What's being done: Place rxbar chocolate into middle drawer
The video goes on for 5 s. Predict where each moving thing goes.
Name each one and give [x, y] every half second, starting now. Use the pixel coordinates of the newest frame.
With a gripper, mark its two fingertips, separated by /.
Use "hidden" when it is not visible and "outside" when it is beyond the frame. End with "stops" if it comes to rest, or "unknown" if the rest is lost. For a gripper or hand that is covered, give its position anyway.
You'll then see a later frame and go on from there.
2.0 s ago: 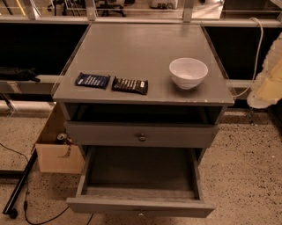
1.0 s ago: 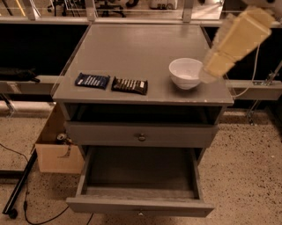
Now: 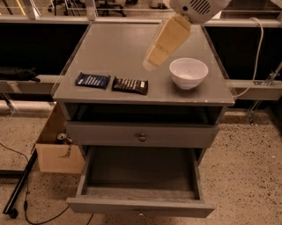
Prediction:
robot gripper with yellow fingers: [149, 68]/[152, 52] [152, 75]/[154, 59] [149, 76]/[152, 60] [146, 79]/[149, 62] [148, 84]/[150, 68] [143, 86]/[146, 70] [139, 87]/[141, 72] [136, 91]/[138, 74] [132, 94]/[135, 76] [129, 96]/[132, 76] [123, 100]/[127, 76]

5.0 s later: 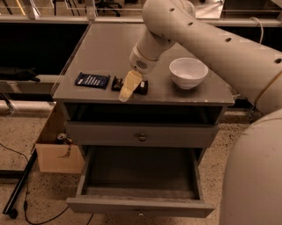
black rxbar chocolate bar: [130, 86] [130, 86] [130, 86] [130, 86] [130, 86] [131, 84] [136, 79] [142, 76] [151, 81] [160, 105] [164, 123]
robot gripper with yellow fingers: [123, 100]/[127, 76] [124, 98]/[128, 76] [125, 93]/[128, 79] [125, 90]/[127, 81] [125, 90]/[127, 81] [127, 89]/[129, 80] [132, 84]/[133, 76] [138, 81]/[139, 73] [146, 86]/[147, 78] [154, 111]/[155, 101] [157, 128]/[159, 118]

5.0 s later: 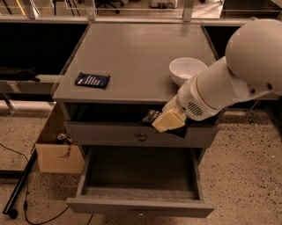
black rxbar chocolate bar: [164, 123] [158, 130] [150, 144] [150, 157] [152, 163] [148, 170] [146, 176] [149, 175] [155, 168] [154, 169] [154, 171]
robot gripper with yellow fingers: [157, 128]/[159, 118] [151, 136]/[153, 125] [145, 149]/[147, 139] [144, 162]/[146, 152] [146, 167]/[148, 157] [141, 174]/[143, 165] [141, 180]/[143, 172] [144, 179]/[146, 170] [149, 172]/[151, 164] [149, 173]/[151, 166] [149, 174]/[151, 167]

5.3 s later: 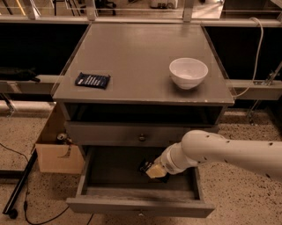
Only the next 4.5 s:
black rxbar chocolate bar: [154, 171] [155, 172] [156, 173] [158, 174] [159, 175] [156, 178] [155, 178] [156, 178] [157, 179] [159, 181]
robot gripper with yellow fingers: [149, 175]/[151, 167] [150, 176]/[152, 168] [151, 176]/[153, 169] [153, 177]/[154, 171] [154, 178]/[156, 171] [151, 180]/[153, 174] [151, 181]/[153, 175] [152, 181]/[154, 175] [149, 185]/[153, 172] [146, 189]/[152, 171]

